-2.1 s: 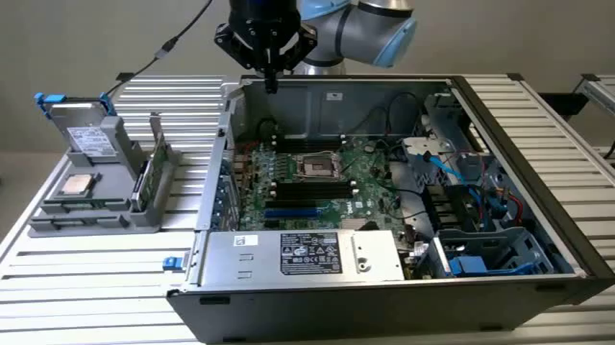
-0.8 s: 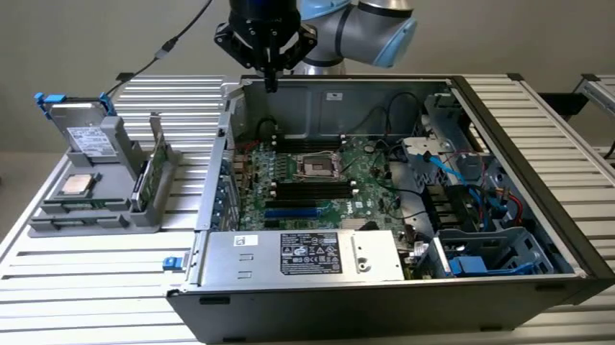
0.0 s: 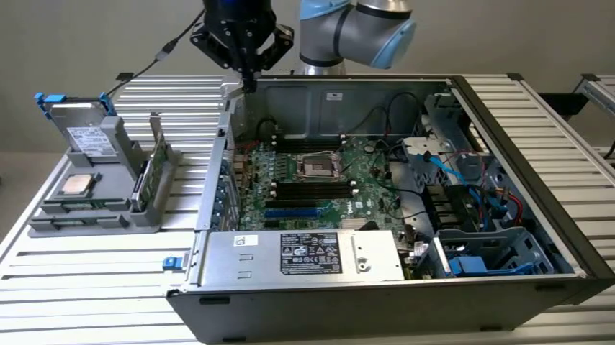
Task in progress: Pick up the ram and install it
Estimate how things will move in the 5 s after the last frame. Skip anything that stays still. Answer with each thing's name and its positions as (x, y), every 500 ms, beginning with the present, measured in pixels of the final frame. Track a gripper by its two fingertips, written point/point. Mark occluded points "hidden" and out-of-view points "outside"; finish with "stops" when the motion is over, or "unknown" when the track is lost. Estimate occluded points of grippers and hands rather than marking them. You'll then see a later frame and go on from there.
gripper: (251, 86)/(251, 86) (234, 87)/(234, 87) (216, 89)/(216, 89) (202, 90)/(202, 90) (194, 91)/(194, 91) (187, 92)/(186, 92) (175, 93)/(175, 93) (164, 93)/(163, 93) (150, 93)/(149, 93) (135, 94)/(134, 94) (119, 96)/(119, 96)

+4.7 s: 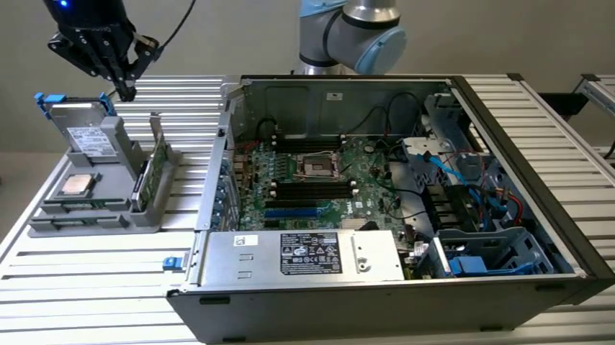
gripper: (128, 95)/(128, 95) (113, 96)/(113, 96) (99, 97)/(99, 97) (86, 98)/(86, 98) (75, 98)/(75, 98) (64, 98)/(64, 98) (56, 99)/(56, 99) (57, 99)/(56, 99) (54, 100)/(54, 100) (51, 104)/(51, 104) (54, 106)/(54, 106)

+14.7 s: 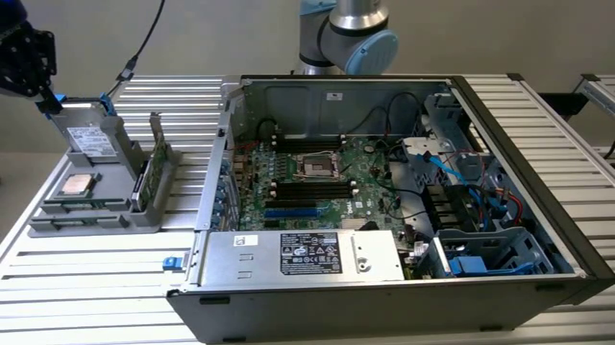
gripper: (51, 109)/(50, 109) (50, 109)/(50, 109) (50, 109)/(49, 110) (51, 107)/(47, 113) (52, 104)/(45, 115) (53, 102)/(43, 117) (52, 108)/(43, 123) (50, 117)/(41, 133) (48, 127)/(39, 143) (44, 135)/(35, 151) (42, 141)/(32, 158)

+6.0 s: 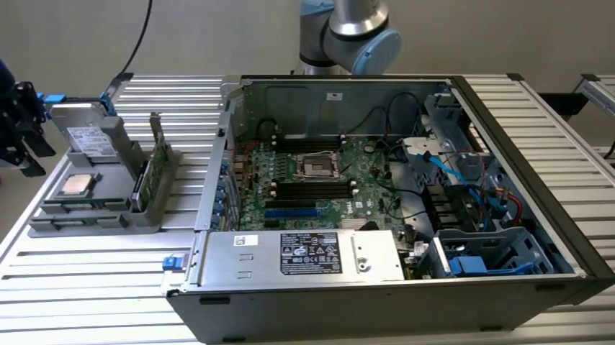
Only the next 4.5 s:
gripper: (43, 155)/(34, 173) (45, 162)/(36, 180) (47, 168)/(39, 185) (50, 173)/(41, 191) (52, 178)/(44, 196) (56, 183)/(48, 200) (60, 187)/(53, 205) (64, 191)/(57, 209) (67, 195)/(60, 213) (70, 199)/(64, 216)

